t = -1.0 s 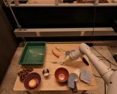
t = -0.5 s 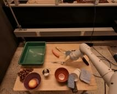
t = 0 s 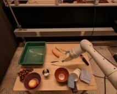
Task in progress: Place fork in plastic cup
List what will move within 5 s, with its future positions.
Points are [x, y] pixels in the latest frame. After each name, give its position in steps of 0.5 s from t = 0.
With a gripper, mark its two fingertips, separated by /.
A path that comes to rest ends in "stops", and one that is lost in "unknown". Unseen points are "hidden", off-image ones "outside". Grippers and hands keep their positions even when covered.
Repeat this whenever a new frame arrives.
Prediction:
metal fork: [58, 62] [57, 59] [61, 55] [67, 48] [72, 44] [73, 45] [72, 47] [72, 50] stops
robot's right gripper: [65, 60]/[64, 60] [65, 57]/[64, 57] [70, 52]/[69, 52] [76, 45]/[75, 45] [81, 41]/[80, 41] [81, 42]/[80, 41] [80, 45]/[79, 45] [79, 49]/[78, 49] [80, 47]/[79, 47] [80, 47]/[79, 47] [79, 48]/[79, 48]

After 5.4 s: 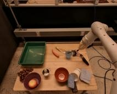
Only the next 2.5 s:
metal fork: [73, 51] [73, 52] [73, 52] [73, 52] [73, 54] [75, 59]
blue plastic cup: [69, 55] [69, 55] [69, 55] [69, 55] [69, 56] [71, 58]
robot's right gripper: [80, 49]/[79, 49] [79, 49]/[79, 49] [79, 50]/[78, 49] [80, 51]/[76, 49] [83, 52]/[73, 47] [83, 52]/[73, 47]

